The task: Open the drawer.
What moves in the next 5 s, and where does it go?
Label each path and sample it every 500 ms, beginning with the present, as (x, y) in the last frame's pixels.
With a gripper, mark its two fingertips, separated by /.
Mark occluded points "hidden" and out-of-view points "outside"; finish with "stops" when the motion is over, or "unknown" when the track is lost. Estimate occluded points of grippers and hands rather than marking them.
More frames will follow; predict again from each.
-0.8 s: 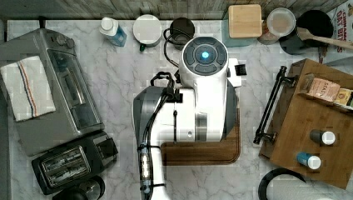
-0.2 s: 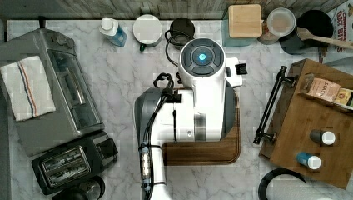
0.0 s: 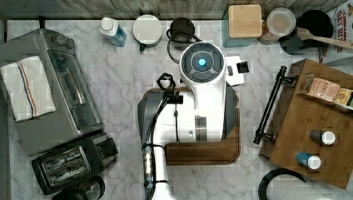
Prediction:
gripper: (216, 94)/(193, 78) (233, 89)/(209, 76) (257, 92)/(234, 82) (283, 93)/(260, 81) (288, 95)/(264, 83) (287, 103)/(261, 95) (284, 104)/(260, 94) (281, 102)/(258, 92) (279, 105)/(257, 95) (278, 107)/(257, 97) (273, 104)/(252, 96)

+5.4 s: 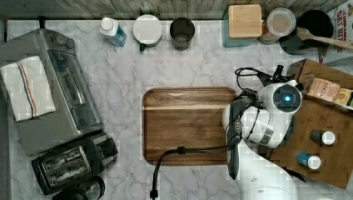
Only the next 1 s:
wooden drawer with black handle: (300, 119) (290, 115) (274, 109)
gripper: (271, 104)/(250, 95) (260, 101)/(240, 90) (242, 95)/(222, 87)

